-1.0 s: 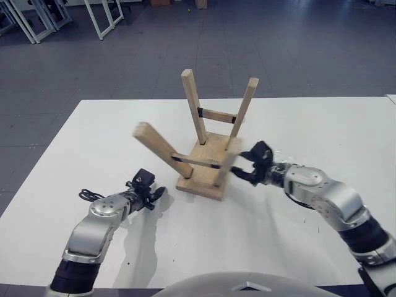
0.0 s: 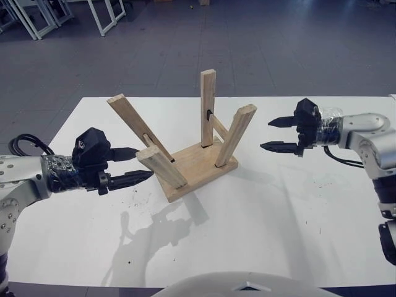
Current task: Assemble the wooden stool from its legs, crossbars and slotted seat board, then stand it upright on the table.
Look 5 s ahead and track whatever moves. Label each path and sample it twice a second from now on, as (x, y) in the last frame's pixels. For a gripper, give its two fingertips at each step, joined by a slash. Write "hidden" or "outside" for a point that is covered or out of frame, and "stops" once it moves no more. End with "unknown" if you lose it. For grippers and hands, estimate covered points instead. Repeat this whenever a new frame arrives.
wooden stool: (192, 149) (192, 149) (205, 159) (206, 176) (202, 182) (197, 178) (197, 178) (200, 176) (206, 171) (206, 165) (217, 161)
left gripper: (140, 152)/(154, 173) (154, 150)/(170, 172) (170, 160)/(173, 171) (180, 140)/(182, 140) (174, 121)/(175, 114) (139, 108)/(138, 100) (116, 166)/(127, 174) (160, 199)/(167, 220) (165, 201)/(173, 217) (163, 194)/(170, 205) (160, 168)/(165, 181)
right gripper: (268, 124)/(260, 145) (242, 116)/(233, 138) (257, 144)/(254, 162) (252, 143)/(249, 145) (251, 143)/(250, 132) (266, 146)/(262, 137) (285, 169)/(273, 188) (254, 187)/(251, 223) (252, 186)/(246, 208) (252, 183)/(247, 196) (275, 150)/(271, 160)

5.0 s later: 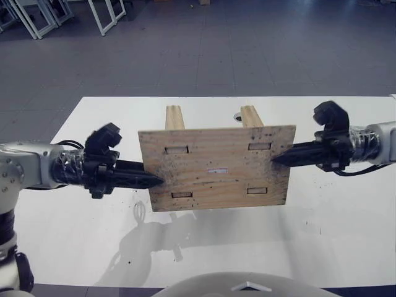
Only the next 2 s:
wooden stool: (217, 161) (220, 152) (223, 143) (224, 138) (223, 139)
left gripper: (160, 168)/(165, 181) (152, 143)/(156, 151) (144, 118)/(148, 121) (140, 112)/(149, 113) (142, 129)/(159, 132)
right gripper: (275, 150)/(271, 160) (284, 136)/(281, 135) (294, 121)/(291, 110) (297, 122)/(288, 112) (291, 143)/(272, 147)

